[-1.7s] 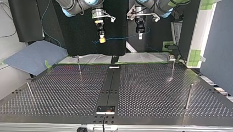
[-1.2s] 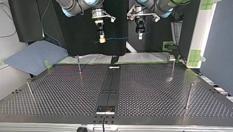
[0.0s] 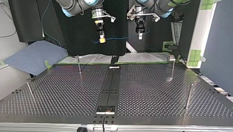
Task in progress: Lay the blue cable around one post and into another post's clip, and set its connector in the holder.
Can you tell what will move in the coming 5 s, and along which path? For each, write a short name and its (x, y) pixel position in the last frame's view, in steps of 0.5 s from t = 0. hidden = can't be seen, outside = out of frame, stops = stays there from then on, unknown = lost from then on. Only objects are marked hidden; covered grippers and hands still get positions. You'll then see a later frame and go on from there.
blue cable: (125, 38) (125, 38) (125, 38) (125, 38) (126, 38) (127, 36) (129, 36) (131, 40) (133, 46) (137, 50) (145, 57)
robot's left gripper: (140, 39) (140, 39) (140, 39) (140, 39) (140, 39) (140, 39) (141, 38) (147, 42) (153, 47) (164, 53) (180, 62)
robot's right gripper: (102, 40) (102, 40) (102, 40) (102, 40) (102, 40) (110, 35) (111, 34) (110, 41) (109, 48) (110, 51) (113, 58)

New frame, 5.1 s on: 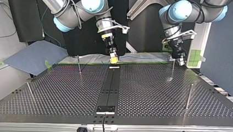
blue cable: (146, 58) (155, 65) (160, 71) (165, 77) (169, 83) (171, 85) (166, 87) (161, 90) (155, 90) (151, 88) (151, 85)
robot's left gripper: (182, 64) (198, 73) (203, 81) (215, 93) (221, 103) (224, 102) (217, 104) (212, 102) (202, 97) (195, 91) (194, 92)
robot's right gripper: (114, 59) (118, 65) (122, 70) (125, 74) (127, 77) (128, 80) (127, 84) (118, 87) (112, 86) (110, 79) (108, 73)

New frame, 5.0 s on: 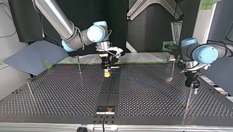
blue cable: (151, 85) (147, 83) (143, 82) (140, 82) (139, 78) (140, 76) (140, 75) (140, 74) (139, 72) (138, 70) (138, 69)
robot's left gripper: (194, 92) (187, 90) (188, 90) (188, 90) (188, 90) (188, 90) (188, 90) (188, 90) (188, 90) (188, 90) (184, 89)
robot's right gripper: (108, 73) (99, 69) (88, 64) (79, 61) (76, 54) (78, 44) (75, 36) (68, 44) (64, 43) (60, 44) (61, 45)

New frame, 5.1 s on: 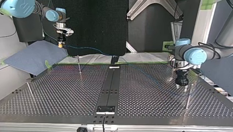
robot's left gripper: (182, 89) (177, 86) (178, 78) (185, 77) (198, 80) (210, 84) (198, 77) (196, 70) (194, 64) (194, 60) (194, 60)

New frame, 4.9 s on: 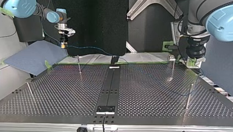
blue cable: (138, 69) (138, 69) (138, 69) (139, 69) (139, 69) (139, 69) (141, 67) (144, 66) (145, 70) (146, 74) (145, 70)
robot's left gripper: (194, 60) (196, 61) (200, 69) (198, 77) (198, 80) (198, 82) (202, 86) (216, 99) (226, 115) (223, 118) (216, 112)

